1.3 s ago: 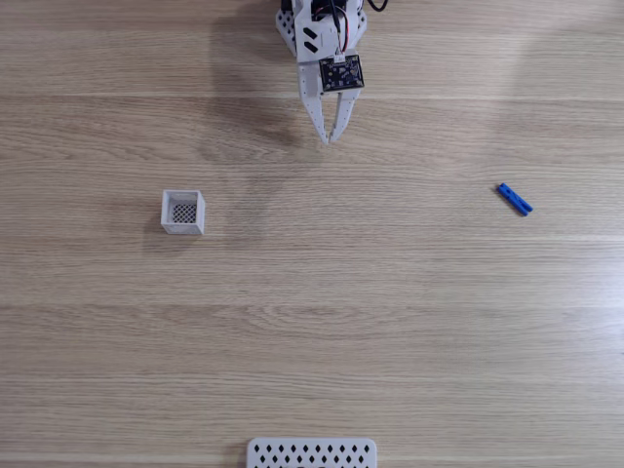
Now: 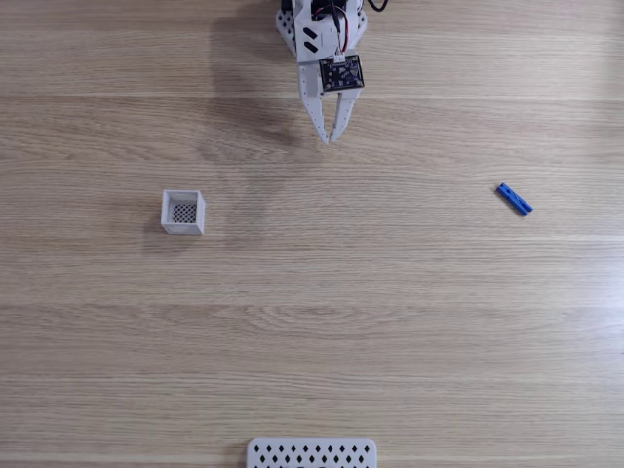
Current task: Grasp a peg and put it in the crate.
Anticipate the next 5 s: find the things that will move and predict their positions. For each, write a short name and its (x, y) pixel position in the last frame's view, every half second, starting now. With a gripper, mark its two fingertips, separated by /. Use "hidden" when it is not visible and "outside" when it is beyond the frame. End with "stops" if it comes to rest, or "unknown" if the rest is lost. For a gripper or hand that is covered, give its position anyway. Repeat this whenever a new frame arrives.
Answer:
blue clothes peg: (514, 199) (514, 199) (514, 199) (514, 199) (514, 199) (514, 199) (514, 199) (492, 201) (366, 214) (241, 226) (162, 206)
gripper: (329, 139)/(329, 139) (329, 139)/(329, 139) (328, 135)/(328, 135) (422, 132)/(422, 131) (551, 165)/(562, 158) (526, 201)/(550, 190) (501, 203)/(524, 193) (513, 198)/(520, 194) (479, 187)/(484, 185) (234, 228)/(240, 230) (161, 207)/(166, 210)

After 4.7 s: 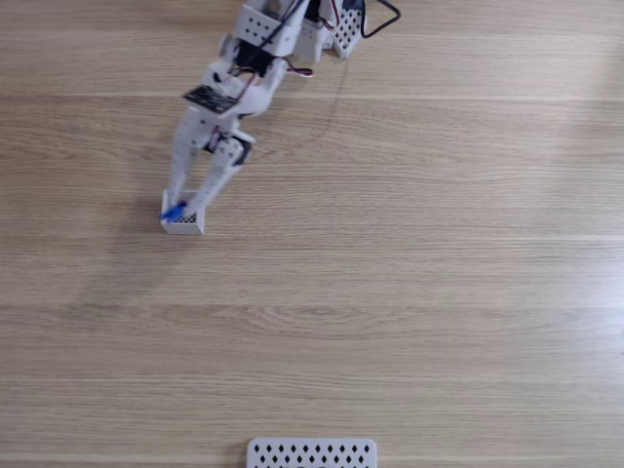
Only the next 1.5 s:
blue clothes peg: (175, 212) (167, 207) (180, 206) (186, 204)
gripper: (172, 213)/(177, 215) (161, 207)/(165, 210) (164, 208)/(185, 222) (192, 205)/(193, 205)

